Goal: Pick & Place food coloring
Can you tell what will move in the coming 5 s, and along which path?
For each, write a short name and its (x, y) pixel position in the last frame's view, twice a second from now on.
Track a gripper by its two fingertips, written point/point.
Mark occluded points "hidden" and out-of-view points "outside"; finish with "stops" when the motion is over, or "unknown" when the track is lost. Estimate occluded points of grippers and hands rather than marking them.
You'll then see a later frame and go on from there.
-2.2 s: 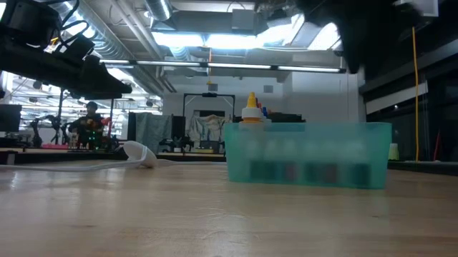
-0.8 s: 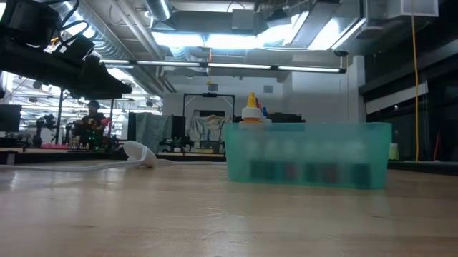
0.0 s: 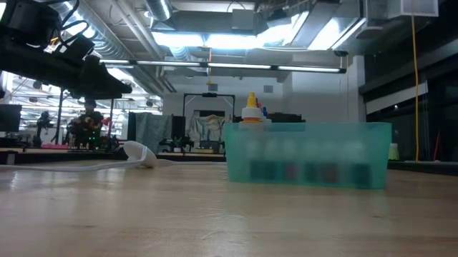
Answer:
small food coloring bottle: hidden hidden (443, 59) (404, 92) (365, 125) (341, 149) (339, 159) stops
robot's right gripper: outside outside outside (351, 62)/(354, 65) (338, 115)/(341, 115) (340, 146)/(343, 146) (339, 158)/(342, 158) (340, 158)/(345, 158) (320, 130)/(326, 132) (278, 82)/(297, 97) (295, 70)/(313, 81)

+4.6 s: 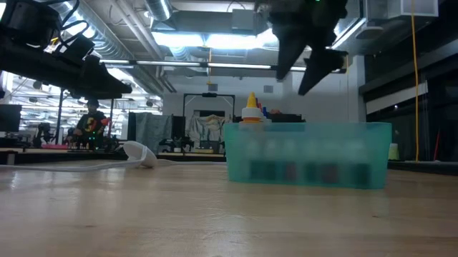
robot's right gripper: (280, 80)/(301, 96) (298, 67)/(315, 77) (296, 48)/(312, 56) (330, 81)/(351, 84) (344, 98)/(365, 105) (347, 107)/(367, 115) (350, 120)/(370, 125) stops

